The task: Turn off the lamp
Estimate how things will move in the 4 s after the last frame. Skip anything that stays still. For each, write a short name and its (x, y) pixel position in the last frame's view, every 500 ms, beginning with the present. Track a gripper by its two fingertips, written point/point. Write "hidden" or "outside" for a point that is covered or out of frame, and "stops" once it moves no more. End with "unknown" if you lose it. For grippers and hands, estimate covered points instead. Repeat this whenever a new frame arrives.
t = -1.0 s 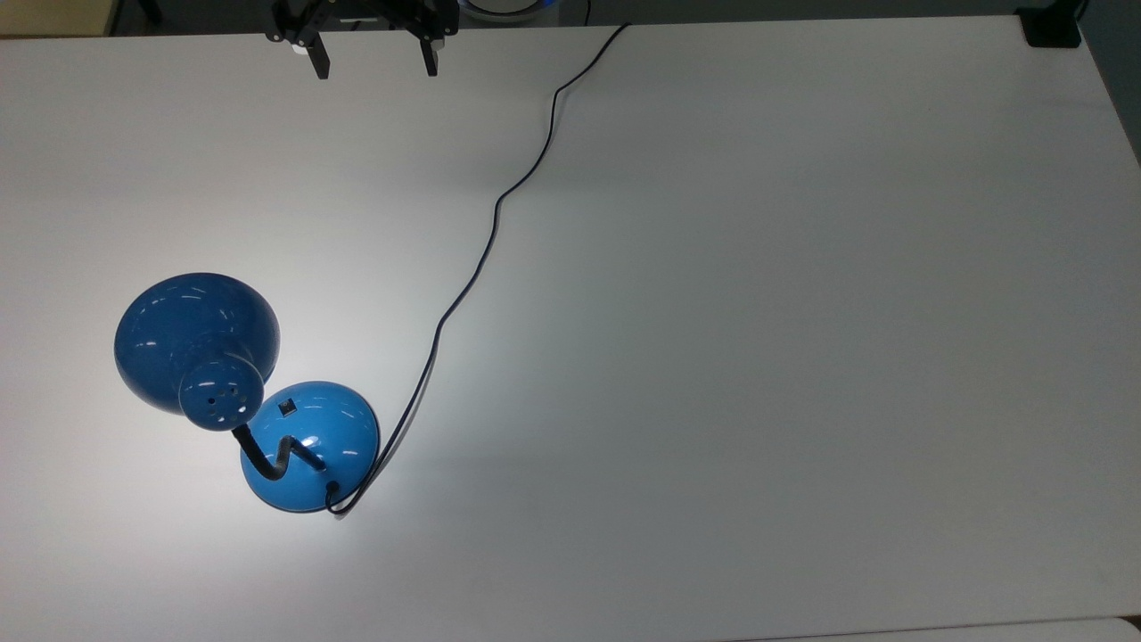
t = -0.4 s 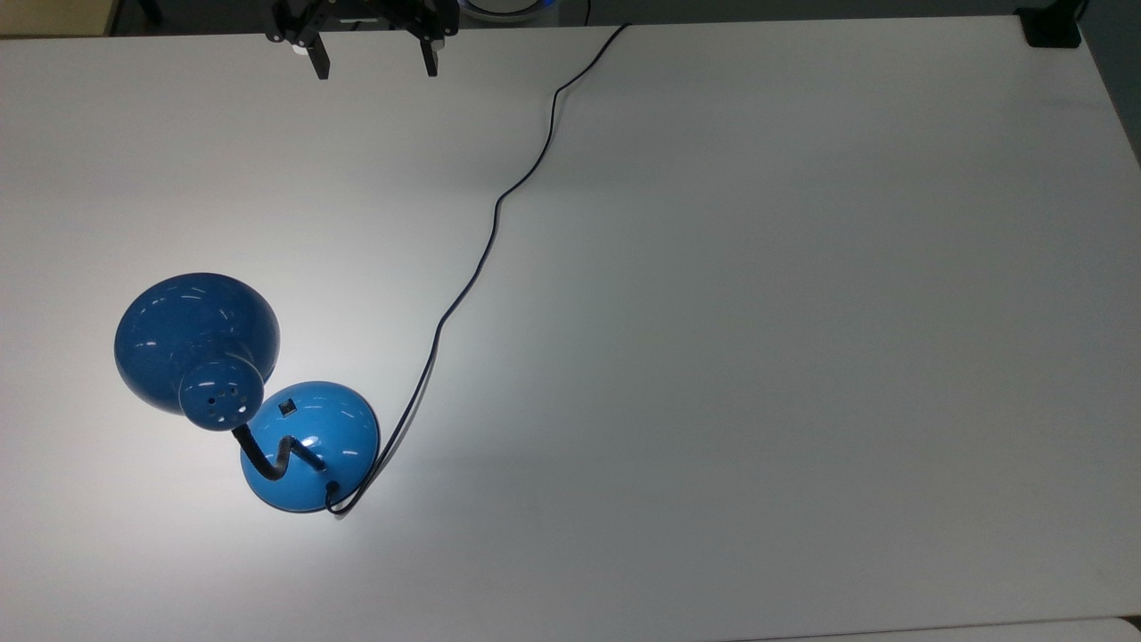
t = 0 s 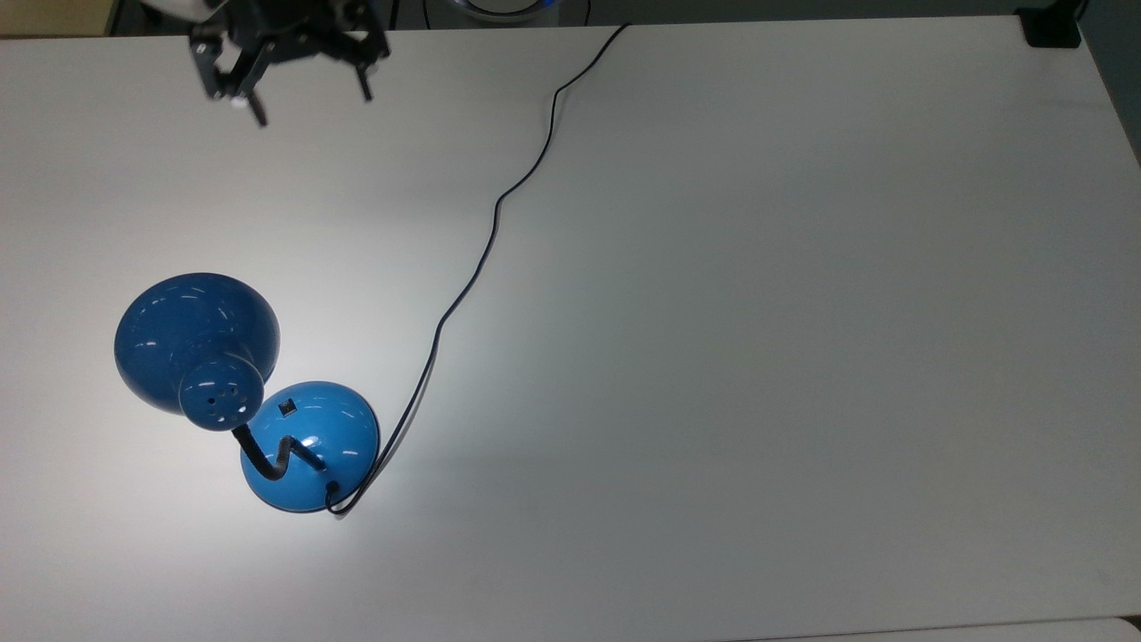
gripper: (262, 128)/(356, 106) (246, 315)/(278, 311) (288, 401)/(288, 401) (286, 405)/(287, 405) (282, 407)/(283, 407) (281, 407)/(281, 407) (267, 284)/(290, 280) (256, 125)/(337, 105) (311, 43)/(408, 33)

